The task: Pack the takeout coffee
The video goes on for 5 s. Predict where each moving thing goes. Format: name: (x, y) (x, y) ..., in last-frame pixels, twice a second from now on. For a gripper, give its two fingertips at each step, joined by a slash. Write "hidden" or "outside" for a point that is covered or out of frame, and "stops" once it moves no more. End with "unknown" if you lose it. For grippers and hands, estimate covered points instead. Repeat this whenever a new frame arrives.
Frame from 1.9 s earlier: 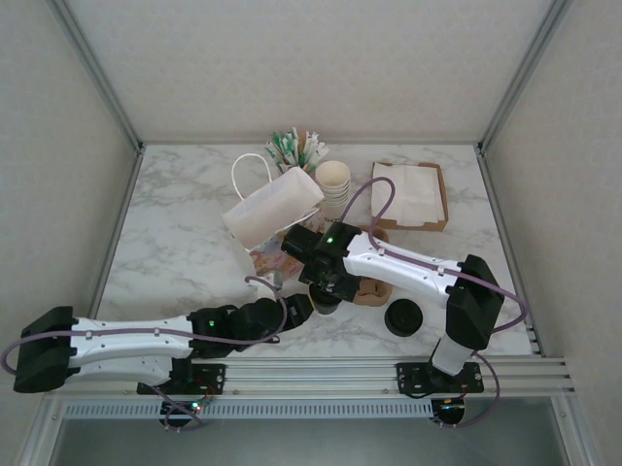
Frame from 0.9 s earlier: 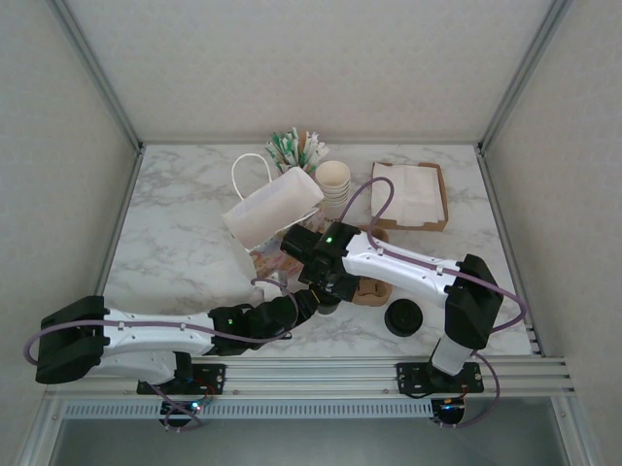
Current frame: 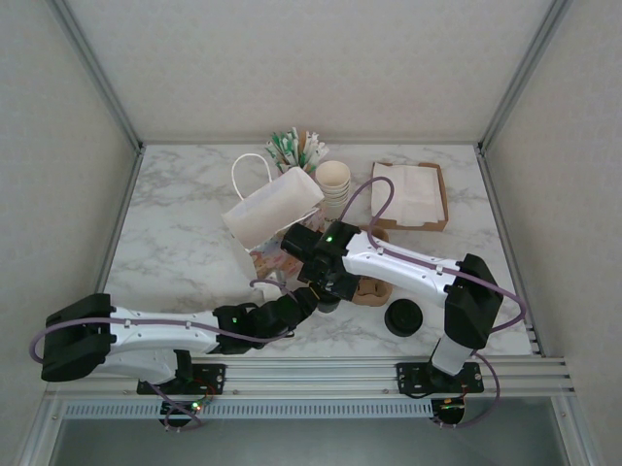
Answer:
robot's left gripper: (303, 295)/(310, 289) (300, 294)/(308, 288) (296, 290)/(304, 284) (296, 288)/(305, 282) (297, 285)/(307, 279) (287, 277)/(298, 272) (260, 253)/(274, 251) (181, 218)/(196, 209) (183, 210)/(196, 198) (188, 207)/(204, 196) (188, 211)/(204, 199)
robot's right gripper: (314, 279)/(342, 291) (311, 277)/(341, 290) (309, 274)/(339, 288) (309, 273)/(339, 287) (310, 267)/(341, 282) (326, 257)/(358, 269) (366, 250)/(398, 250) (375, 243)/(398, 245) (364, 258)/(381, 256) stops

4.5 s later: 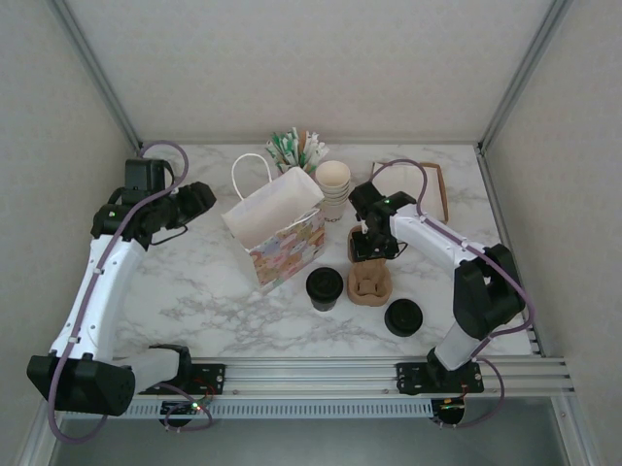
brown pulp cup carrier: (368, 265) (368, 265) (370, 264) (372, 254) (375, 233) (370, 197) (335, 153) (299, 155) (281, 177) (275, 192) (272, 200)
robot's right gripper: (360, 258)/(377, 256) (362, 260)/(378, 258) (364, 259)/(375, 259) (365, 254)/(375, 253) (371, 229)/(380, 228) (366, 198)/(373, 194) (342, 159)/(347, 148) (298, 159)/(298, 147) (287, 186)/(285, 175) (283, 197)/(279, 188) (281, 204)/(277, 195)

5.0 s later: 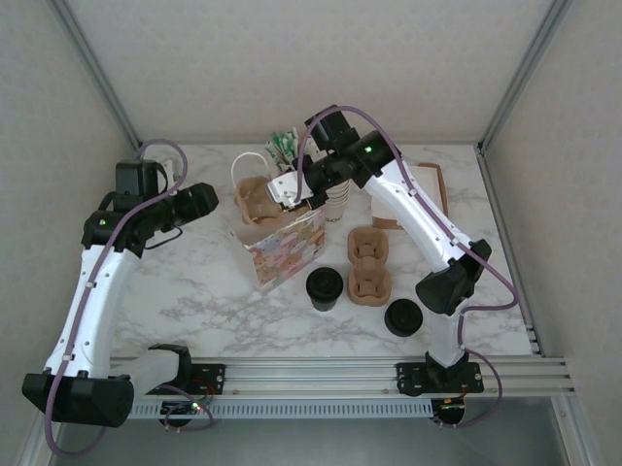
patterned paper bag: (276, 229) (276, 231) (276, 231) (276, 231) (276, 233) (261, 219) (250, 234) (252, 238) stops
brown pulp cup carrier: (272, 200) (270, 189) (272, 170) (288, 175) (304, 182) (301, 183) (289, 178) (263, 190) (258, 195) (252, 199) (250, 207)
robot's left gripper: (184, 207)/(207, 195) (188, 196)/(218, 184) (213, 185)/(243, 183) (236, 189)/(260, 194) (245, 192)/(256, 194) (230, 197)/(230, 197) (219, 220)/(220, 220) (210, 235)/(219, 214) (186, 244)/(209, 213) (151, 244)/(174, 217) (158, 240)/(178, 219)
robot's right gripper: (281, 204)/(277, 195) (275, 194)/(271, 184) (278, 178)/(275, 166) (300, 185)/(301, 171) (315, 194)/(318, 181) (309, 193)/(312, 183) (293, 182)/(298, 175) (263, 188)/(270, 185) (244, 183)/(251, 181) (244, 191)/(251, 188) (246, 203)/(253, 200)

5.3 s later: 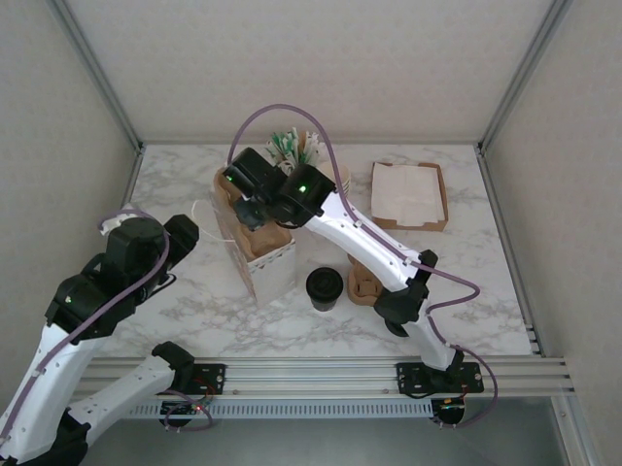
brown pulp cup carrier: (252, 214) (254, 222) (254, 229) (253, 236) (252, 243) (252, 247) (255, 251) stops
robot's right gripper: (248, 209)/(255, 206) (250, 218)/(257, 214) (250, 227)/(256, 223) (251, 233)/(257, 228) (249, 242)/(256, 236) (247, 248)/(257, 240) (243, 246)/(259, 233) (238, 228)/(257, 215) (240, 226)/(257, 214) (243, 222)/(259, 211) (256, 202)/(280, 187)

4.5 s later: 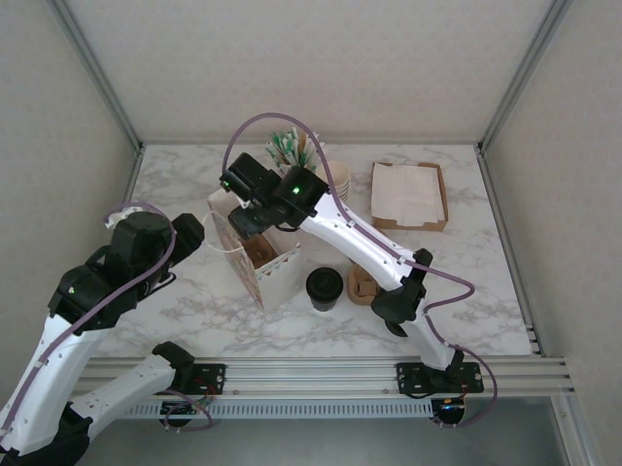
robot's left gripper: (158, 243)/(184, 221) (158, 242)/(186, 221) (140, 235)/(171, 215) (133, 219)/(167, 199) (127, 207)/(156, 180) (110, 216)/(137, 185) (109, 226)/(135, 195) (111, 232)/(138, 201) (113, 233)/(140, 202) (116, 233)/(142, 203) (115, 228)/(142, 197)
robot's right gripper: (243, 222)/(259, 211) (257, 202)/(281, 186) (329, 213)/(371, 192) (339, 286)/(372, 268) (323, 272)/(360, 270) (319, 274)/(351, 293) (316, 275)/(345, 296) (313, 272)/(341, 292) stops

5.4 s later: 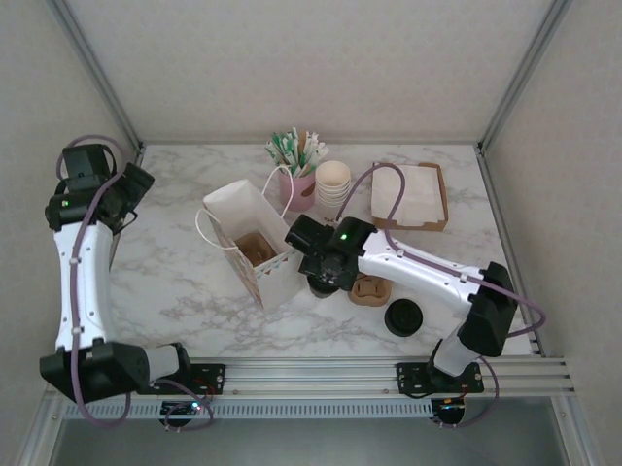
patterned paper bag: (254, 244) (254, 244) (254, 244) (263, 248) (279, 260) (285, 265) stops
brown pulp cup carrier: (258, 255) (258, 255) (258, 255) (265, 262) (280, 273) (286, 278) stops
black lidded coffee cup: (324, 277) (336, 263) (346, 238) (328, 217) (302, 221) (286, 235) (284, 244) (282, 252) (282, 259) (283, 262) (283, 264)
robot's left gripper: (114, 213)/(134, 182) (159, 215)/(178, 190) (185, 240)/(205, 218) (201, 255)/(224, 235) (216, 267)/(238, 246) (226, 263)/(248, 241) (227, 261)/(250, 240) (223, 260)/(247, 240) (219, 261)/(244, 242) (213, 264)/(237, 243) (210, 269)/(232, 249)
robot's right gripper: (314, 268)/(340, 278) (328, 263)/(357, 262) (341, 243)/(370, 234) (326, 226)/(353, 212) (302, 231)/(327, 215) (287, 245)/(308, 225) (281, 255)/(298, 234) (278, 258)/(294, 237) (277, 263)/(293, 243) (277, 267)/(293, 249) (275, 271)/(291, 253)

